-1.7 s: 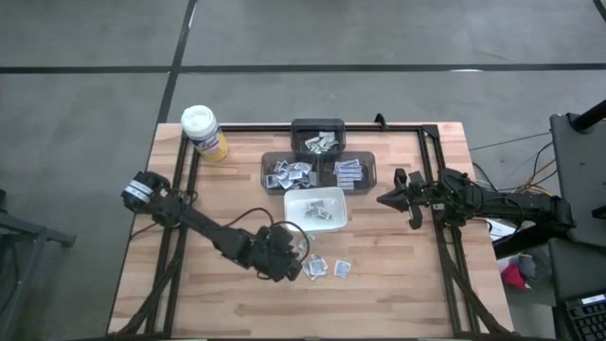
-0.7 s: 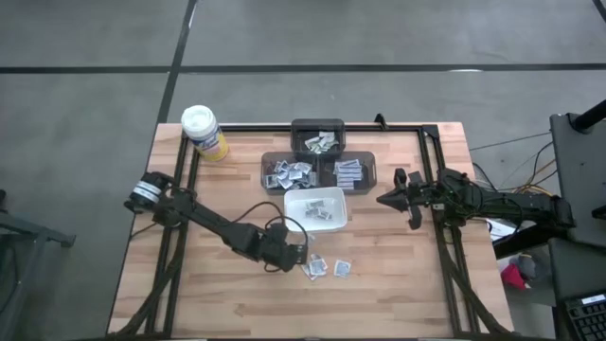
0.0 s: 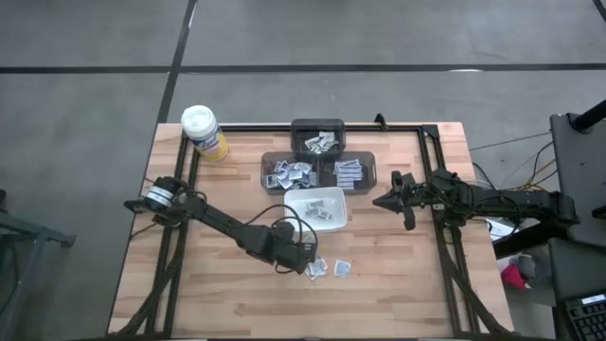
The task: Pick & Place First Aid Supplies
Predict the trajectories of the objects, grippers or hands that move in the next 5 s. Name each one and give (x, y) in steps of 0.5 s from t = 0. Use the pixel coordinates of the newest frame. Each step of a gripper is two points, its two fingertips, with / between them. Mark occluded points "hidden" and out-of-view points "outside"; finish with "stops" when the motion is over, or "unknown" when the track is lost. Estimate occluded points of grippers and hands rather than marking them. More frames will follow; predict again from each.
white wrapped bandage: hidden hidden hidden hidden (305, 251) (305, 251) (305, 251) (306, 250) (308, 245) (314, 218) (316, 196)
robot's left gripper: (296, 252)/(303, 253) (296, 256)/(303, 257) (292, 256)/(297, 257) (291, 256)/(295, 257) (291, 256)/(292, 256) (291, 256)/(292, 256) (289, 257)/(294, 258) (291, 260)/(294, 261) (293, 260)/(293, 260) (303, 225)/(303, 225) (299, 182)/(299, 182)

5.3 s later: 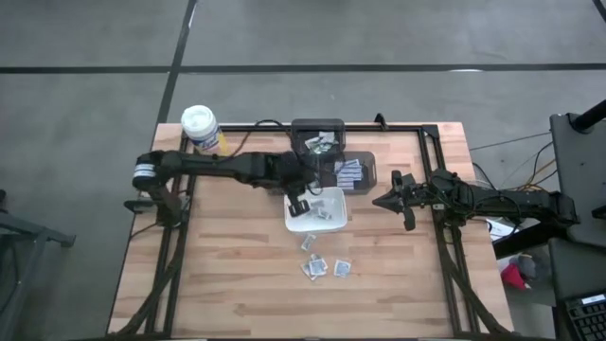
white wrapped bandage: (315, 188) hidden hidden hidden hidden (315, 204) stops
robot's left gripper: (303, 184)/(303, 184) (314, 207)/(314, 207) (314, 213)/(314, 213) (314, 210)/(315, 214) (307, 218)/(310, 226) (312, 249)/(318, 257) (302, 260)/(309, 266) (296, 258)/(303, 264) (302, 255)/(309, 261) (300, 255)/(307, 260) (281, 254)/(288, 259)

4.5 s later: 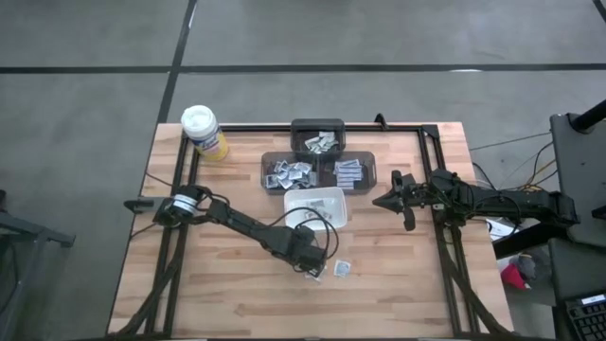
bandage with red print: (309, 271) hidden hidden hidden hidden hidden (314, 266) (318, 260) hidden hidden hidden
robot's left gripper: (300, 255)/(307, 260) (281, 254)/(288, 259) (290, 255)/(298, 260) (287, 262)/(295, 266) (283, 263)/(292, 267) (285, 264)/(291, 266) (292, 267)/(292, 267) (301, 254)/(301, 254) (302, 194)/(302, 194) (306, 179)/(306, 179) (314, 195)/(314, 195)

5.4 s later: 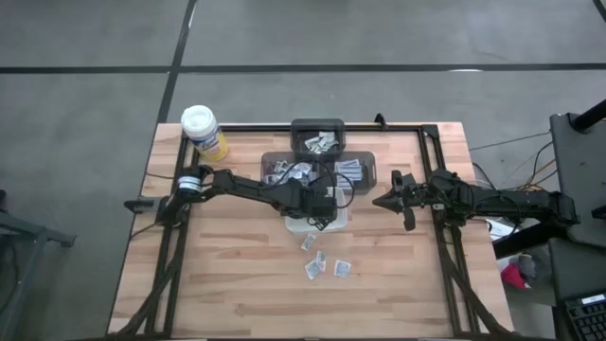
robot's left gripper: (313, 200)/(313, 200) (312, 201)/(312, 201) (308, 200)/(308, 200) (310, 201)/(310, 201) (309, 204)/(310, 205) (313, 203)/(318, 209) (323, 204)/(329, 210) (323, 235)/(329, 241) (322, 243)/(328, 249) (323, 251)/(330, 256) (320, 259)/(328, 263)

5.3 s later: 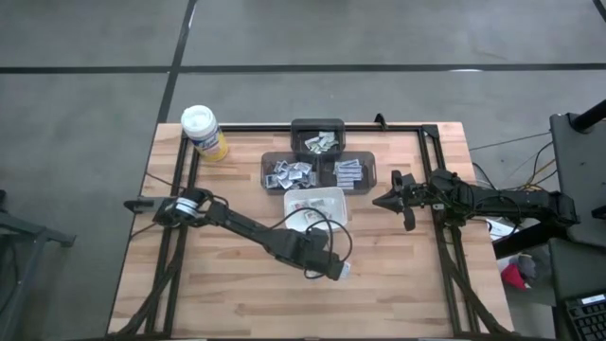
robot's left gripper: (321, 259)/(329, 262) (322, 259)/(330, 260) (328, 252)/(336, 252) (323, 253)/(332, 253) (322, 255)/(330, 255) (321, 256)/(330, 256) (320, 257)/(328, 256) (321, 255)/(328, 255) (325, 253)/(326, 253) (342, 250)/(342, 250) (357, 236)/(357, 236)

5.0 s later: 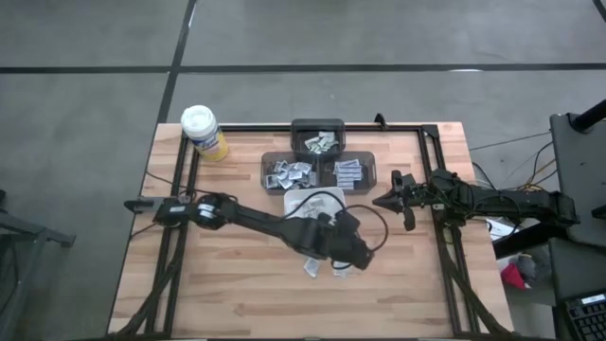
white wrapped bandage: (342, 262) (343, 244) (331, 219) (324, 210) hidden hidden hidden hidden hidden (321, 206) (321, 206)
robot's left gripper: (357, 236)/(357, 236) (334, 207)/(334, 207) (321, 195)/(321, 195) (316, 197)/(316, 197) (315, 205)/(315, 205) (317, 208)/(317, 208) (316, 208)/(318, 211) (309, 205)/(315, 211) (315, 242)/(323, 247) (327, 262)/(335, 265) (318, 271)/(326, 273)

